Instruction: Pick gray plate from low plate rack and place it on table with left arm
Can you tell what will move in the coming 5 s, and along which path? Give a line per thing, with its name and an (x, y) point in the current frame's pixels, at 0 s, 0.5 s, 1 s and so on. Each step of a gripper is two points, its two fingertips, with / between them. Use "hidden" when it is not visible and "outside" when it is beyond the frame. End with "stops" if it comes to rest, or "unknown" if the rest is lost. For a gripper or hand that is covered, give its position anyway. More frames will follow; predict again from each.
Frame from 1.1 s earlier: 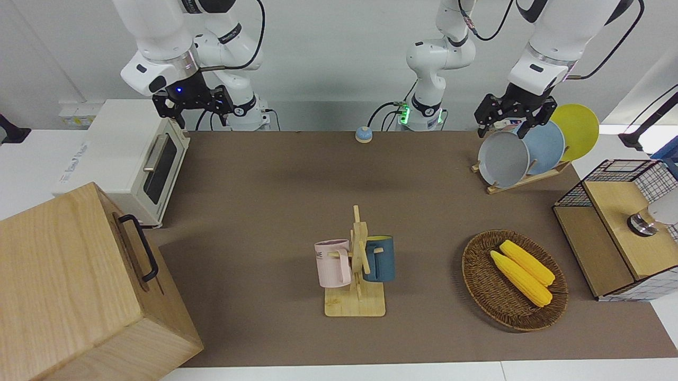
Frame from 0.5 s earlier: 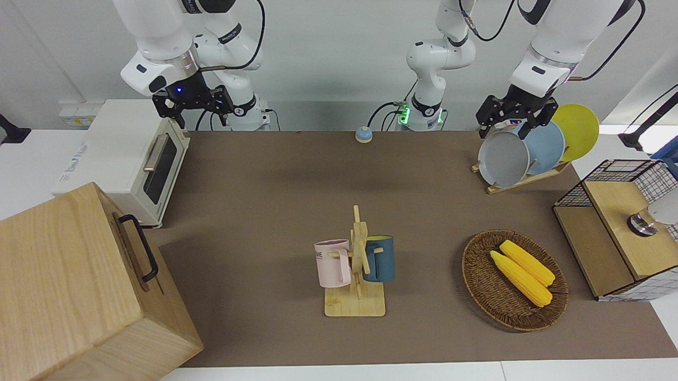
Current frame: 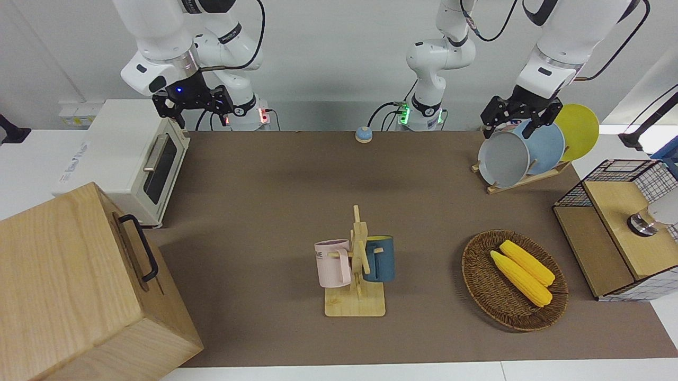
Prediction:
gray plate: (503, 160) (503, 160) (503, 160) (503, 160) (503, 160) (503, 160) (503, 160) (503, 160) (504, 159) (507, 153) (511, 143)
robot's left gripper: (488, 137)/(524, 136) (514, 139)/(547, 136) (524, 141)/(554, 134) (524, 144)/(552, 139) (518, 149)/(544, 142) (518, 148)/(545, 141) (513, 152)/(538, 144) (516, 153)/(529, 149) (518, 153)/(523, 152) (523, 147)/(528, 146) (529, 133)/(534, 131)

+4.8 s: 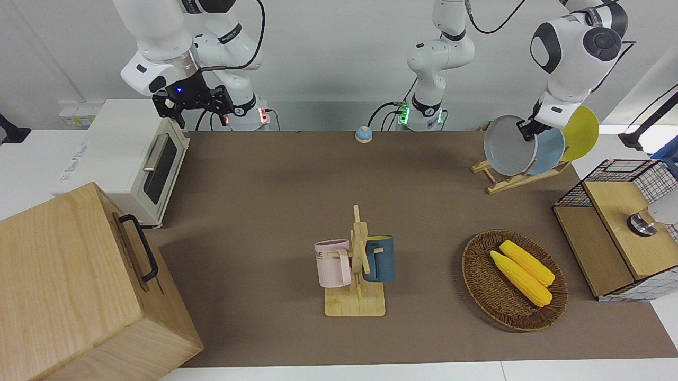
gray plate: (510, 145) (506, 142) (476, 148) (451, 156) (438, 165) (431, 173) (426, 176) (424, 184) stops
robot's left gripper: (527, 137)/(532, 135) (526, 133)/(531, 132) (495, 142)/(500, 142) (468, 155)/(472, 157) (456, 167)/(459, 169) (448, 175)/(452, 177) (442, 179)/(446, 181) (442, 176)/(457, 184) (461, 175)/(478, 182) (487, 153)/(513, 157) (504, 133)/(539, 134)

